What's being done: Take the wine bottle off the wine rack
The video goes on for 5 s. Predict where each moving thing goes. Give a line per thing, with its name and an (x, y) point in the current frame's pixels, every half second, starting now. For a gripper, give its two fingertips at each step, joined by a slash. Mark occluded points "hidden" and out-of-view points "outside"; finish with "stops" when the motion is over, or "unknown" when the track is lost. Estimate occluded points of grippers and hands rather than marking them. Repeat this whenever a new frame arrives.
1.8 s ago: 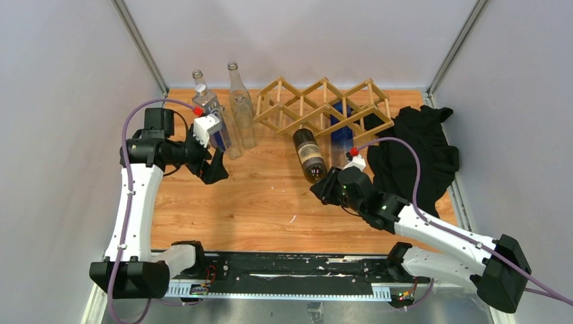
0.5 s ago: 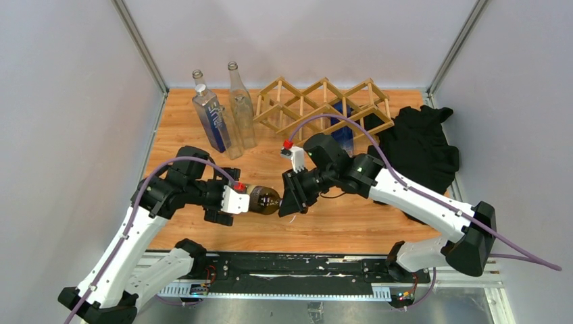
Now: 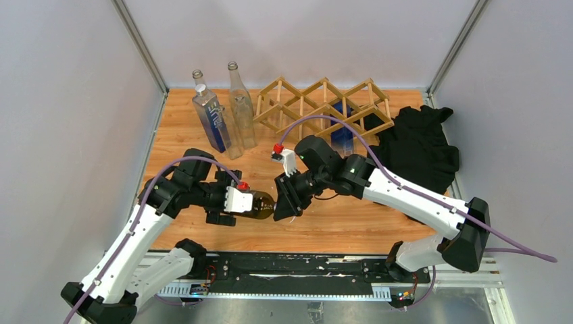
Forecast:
brown wine bottle: (252, 204) (256, 192) (260, 180) (262, 172) (262, 175) (276, 181) (266, 160) (254, 145) (254, 139) (248, 133) (246, 132)
robot's left gripper: (238, 185)/(234, 215) (238, 188)/(238, 213) (247, 176)/(254, 200) (255, 183)/(262, 204) (253, 178)/(263, 203) (231, 153)/(246, 169) (200, 120)/(223, 131) (187, 117)/(212, 123) (191, 124)/(214, 131) (192, 126)/(214, 134) (192, 129)/(215, 138)
robot's right gripper: (274, 218)/(278, 214) (271, 216)/(280, 204) (287, 179)/(307, 163) (268, 158)/(283, 145) (262, 150)/(268, 146) (275, 154)/(282, 149) (256, 132)/(263, 127) (241, 125)/(248, 121) (244, 117)/(250, 113) (237, 112)/(244, 108) (233, 115)/(254, 103)

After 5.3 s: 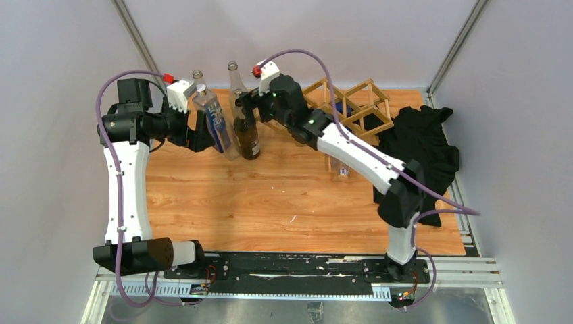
blue square bottle: (341, 137) (341, 137) (341, 137) (341, 137) (341, 140) (343, 148) (344, 157) (344, 173) (336, 186) (317, 195) (282, 197)
robot's left gripper: (192, 132)/(215, 141) (193, 134)/(215, 143) (198, 143)/(219, 152) (195, 149)/(217, 160) (197, 152)/(218, 163) (196, 152)/(218, 163) (201, 154)/(220, 170) (210, 158)/(227, 178) (217, 164)/(229, 187) (225, 170)/(229, 200) (233, 179)/(229, 210)
robot's right gripper: (244, 110)/(267, 97) (309, 142)/(336, 138) (337, 152)/(362, 155) (336, 154)/(358, 160) (332, 150)/(350, 156) (332, 150)/(345, 157) (336, 166)/(348, 172) (341, 183)/(352, 189) (341, 202)/(353, 208) (323, 208)/(335, 211) (281, 209)/(293, 208)

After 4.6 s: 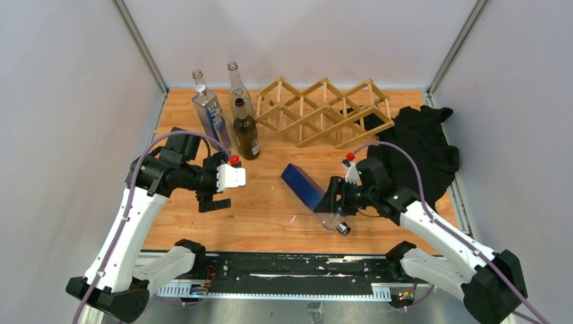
blue square bottle: (312, 197) (271, 198) (252, 202) (250, 204) (252, 194) (254, 179) (256, 173) (259, 178) (268, 180) (271, 171) (240, 161)
robot's left gripper: (228, 173)/(228, 204) (234, 180)/(228, 211) (233, 179)/(228, 209) (232, 186)/(229, 206) (236, 185)/(236, 205) (245, 178)/(249, 198) (257, 179)/(261, 197) (262, 186)/(262, 204) (248, 162)/(258, 185) (184, 142)/(209, 153) (153, 145)/(180, 146)
robot's right gripper: (315, 209)/(327, 211) (269, 207)/(280, 206) (246, 212)/(257, 209) (247, 210)/(257, 207) (263, 187)/(273, 175) (296, 169)/(306, 155) (278, 169)/(285, 151) (254, 171)/(257, 153) (261, 174)/(269, 160) (261, 162)/(273, 148) (223, 155)/(235, 141)

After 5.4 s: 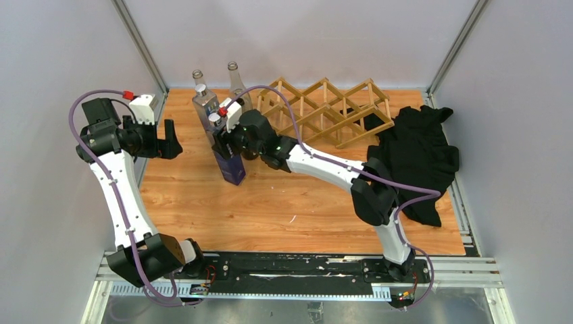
robot's left gripper: (155, 145)/(182, 148) (159, 145)/(184, 149) (161, 150)/(186, 154) (164, 156)/(189, 161) (182, 177)/(203, 182) (196, 165)/(217, 173) (204, 161)/(225, 167) (199, 155)/(221, 158) (202, 157)/(226, 161) (199, 152)/(224, 155) (199, 152)/(223, 156)
robot's right gripper: (213, 147)/(225, 134) (211, 142)/(224, 129) (213, 141)/(227, 128) (218, 131)/(239, 113) (296, 158)/(321, 146) (394, 162)/(421, 176) (413, 171)/(437, 189) (402, 168)/(426, 181) (394, 168)/(419, 177) (382, 163)/(408, 167) (382, 162)/(408, 166)

